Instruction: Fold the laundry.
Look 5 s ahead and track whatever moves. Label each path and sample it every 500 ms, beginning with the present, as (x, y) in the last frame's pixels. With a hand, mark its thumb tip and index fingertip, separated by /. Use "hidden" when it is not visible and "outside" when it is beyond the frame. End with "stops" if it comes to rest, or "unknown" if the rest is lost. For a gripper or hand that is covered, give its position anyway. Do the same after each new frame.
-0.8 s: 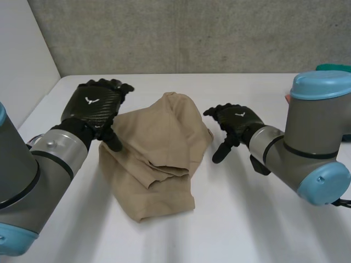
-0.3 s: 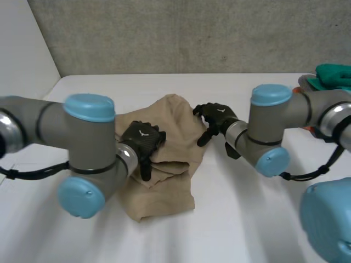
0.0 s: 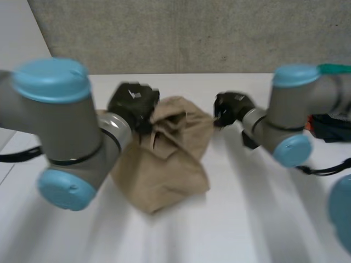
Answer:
khaki shorts: (159, 152) (186, 131) (181, 147) (176, 160) (174, 153) (171, 116) (178, 96) (192, 88) (201, 91) (204, 105) (205, 110)
left black robot hand: (149, 129)/(155, 116) (115, 93)/(112, 79) (98, 136)/(108, 105) (90, 181)/(111, 137) (108, 200)/(128, 165) (80, 98)/(89, 78) (78, 58)/(83, 45) (93, 59)/(98, 49) (114, 96)/(120, 74) (148, 158)/(150, 116) (172, 161)/(168, 130)
right black robot hand: (216, 124)/(216, 115) (242, 68)/(239, 59) (259, 120)/(243, 92) (268, 165)/(244, 128) (256, 168)/(242, 153) (278, 102)/(271, 89) (279, 74)/(275, 62) (265, 72)/(261, 60) (247, 78)/(243, 65) (227, 77)/(222, 63) (217, 61)/(211, 44)

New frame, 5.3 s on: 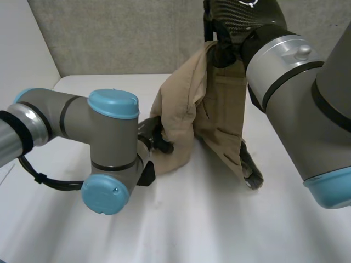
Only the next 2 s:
khaki shorts: (203, 113) (168, 101) (166, 93) (164, 52) (182, 123)
left black robot hand: (171, 149)/(167, 133) (75, 59)/(66, 45) (83, 37)/(83, 28) (75, 31)/(77, 27) (109, 150)/(111, 136)
right black robot hand: (215, 60)/(209, 44) (260, 61)/(256, 49) (245, 57)/(241, 42) (251, 48)/(249, 35) (246, 156)/(240, 144)

